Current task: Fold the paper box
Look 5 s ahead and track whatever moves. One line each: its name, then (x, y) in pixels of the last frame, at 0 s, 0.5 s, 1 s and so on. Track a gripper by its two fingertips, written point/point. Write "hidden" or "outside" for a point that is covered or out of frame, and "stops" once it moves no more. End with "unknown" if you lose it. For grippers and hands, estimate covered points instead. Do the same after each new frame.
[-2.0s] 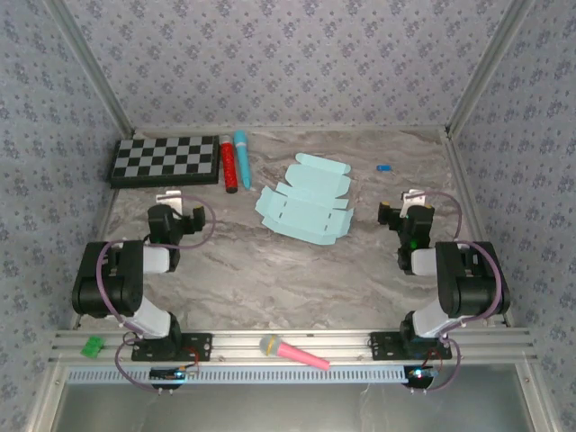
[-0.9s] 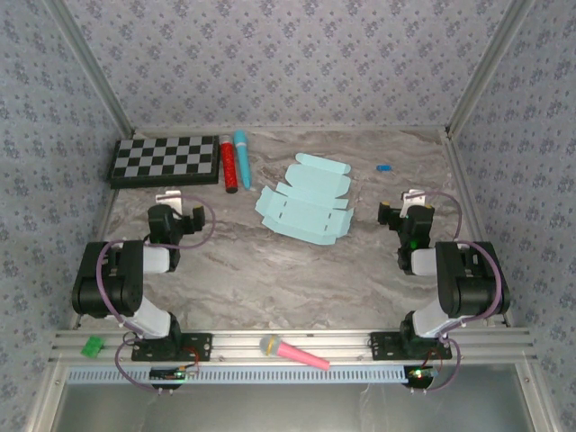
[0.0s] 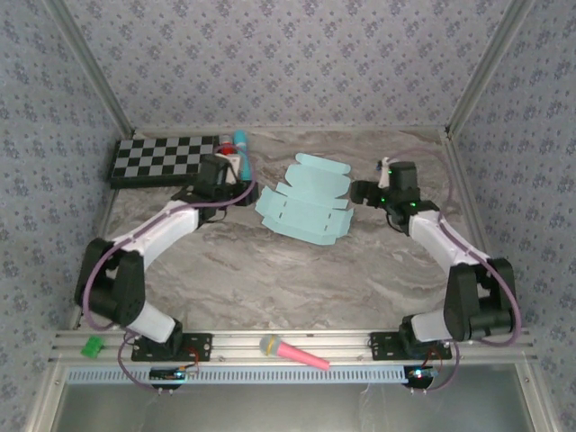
light blue paper box: (308, 201) (308, 201) (307, 201) (312, 211) (314, 221) (311, 220) (306, 229) stops
robot's left gripper: (239, 188)/(254, 188) (289, 194)/(290, 194) (286, 213)/(286, 213) (302, 232)/(303, 232) (308, 195)/(308, 195) (297, 194)/(297, 194) (281, 219)/(281, 219) (285, 244)/(285, 244) (273, 227)/(273, 227) (268, 247)/(269, 247) (279, 232)/(280, 232)
robot's right gripper: (357, 188)/(384, 190) (329, 194)/(336, 194) (326, 223)/(330, 223) (340, 223)/(344, 223) (346, 210)/(349, 210) (338, 233)/(338, 233) (339, 233)/(340, 233) (321, 211)/(321, 211) (325, 214)/(326, 214) (323, 219)/(323, 219) (317, 213)/(317, 213)

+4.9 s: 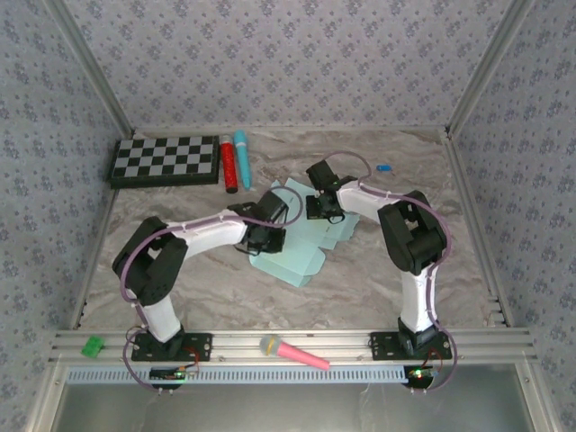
robot's left gripper: (274, 246)/(275, 246) (285, 179)/(292, 179) (287, 172)/(298, 174) (282, 180)/(295, 182) (283, 183)/(293, 185) (287, 183)/(295, 185) (294, 181)/(301, 183) (299, 184)/(305, 185) (290, 183)/(299, 184) (253, 189)/(269, 191) (258, 205)/(275, 206)

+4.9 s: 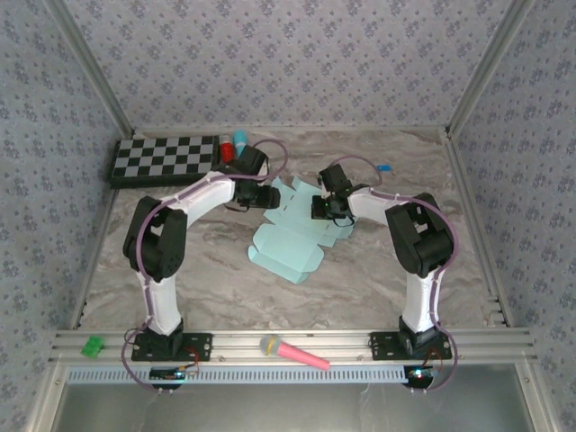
robot's left gripper: (256, 202)/(273, 203) (263, 211)/(277, 210) (266, 211)/(276, 210) (279, 214)/(288, 215) (282, 216)/(291, 217) (277, 205)/(279, 205) (288, 234)/(288, 234) (282, 245)/(283, 245) stops
robot's right gripper: (318, 212)/(318, 212) (318, 212)/(318, 212) (318, 212)/(318, 212) (318, 212)/(318, 212) (319, 212)/(319, 212) (324, 204)/(329, 204) (330, 187)/(343, 185) (325, 189)/(338, 185) (324, 193)/(335, 190) (325, 198)/(333, 195) (327, 197)/(332, 195)

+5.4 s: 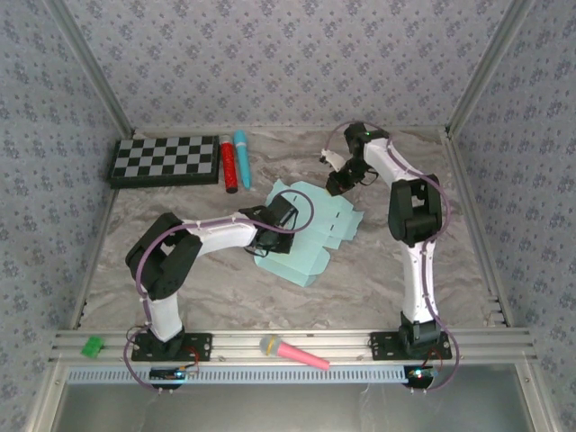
light blue paper box: (308, 231) (306, 218) (305, 213) (301, 212) (300, 212) (300, 212) (300, 213) (299, 214) (298, 215) (295, 218) (293, 220)
robot's left gripper: (282, 245)/(282, 245) (269, 243)/(279, 244) (263, 244)/(265, 244) (267, 243)/(268, 243) (272, 242)/(272, 242) (274, 241)/(274, 241) (275, 241)/(275, 241) (275, 240)/(276, 240) (241, 212)/(250, 210) (217, 187)/(229, 183) (237, 181)/(249, 178)
robot's right gripper: (330, 194)/(331, 194) (333, 184)/(333, 184) (329, 178)/(329, 178) (322, 180)/(322, 179) (317, 184)/(317, 183) (314, 188)/(314, 187) (313, 189)/(313, 189) (313, 190)/(313, 190) (311, 191)/(311, 191) (308, 193)/(308, 192) (305, 194)/(305, 194)

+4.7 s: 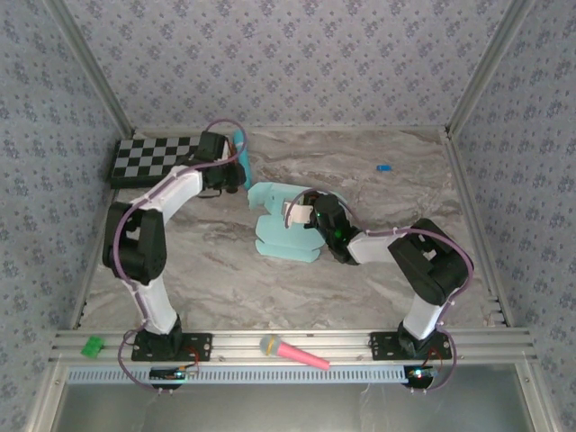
robot's left gripper: (227, 180)/(239, 177) (241, 185)/(253, 183) (246, 198)/(257, 197) (247, 202)/(258, 200) (233, 196)/(246, 193) (234, 198)/(247, 195) (244, 200)/(256, 198) (248, 208)/(258, 206) (250, 206)/(261, 205) (257, 202)/(270, 203) (262, 202)/(273, 204)

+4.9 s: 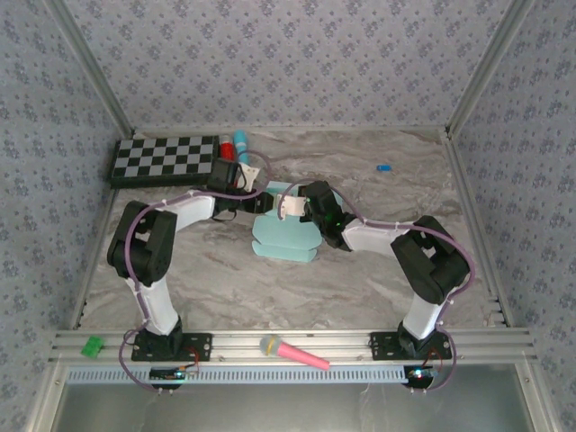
light blue paper box: (292, 220) (291, 220) (290, 220) (287, 220) (279, 220) (274, 220) (272, 223) stops
robot's left gripper: (262, 201)/(273, 203) (264, 200)/(274, 203) (265, 198)/(274, 201) (265, 198)/(267, 198) (263, 200)/(264, 200) (244, 205)/(246, 205) (239, 213)/(241, 213) stops
robot's right gripper: (301, 191)/(301, 190) (300, 191)/(300, 191) (299, 192)/(299, 192) (296, 192)/(296, 191) (288, 202)/(293, 185) (310, 187)/(327, 174) (321, 192)/(340, 185) (308, 185)/(318, 182) (305, 184)/(306, 184) (302, 191)/(302, 191) (293, 193)/(294, 192)

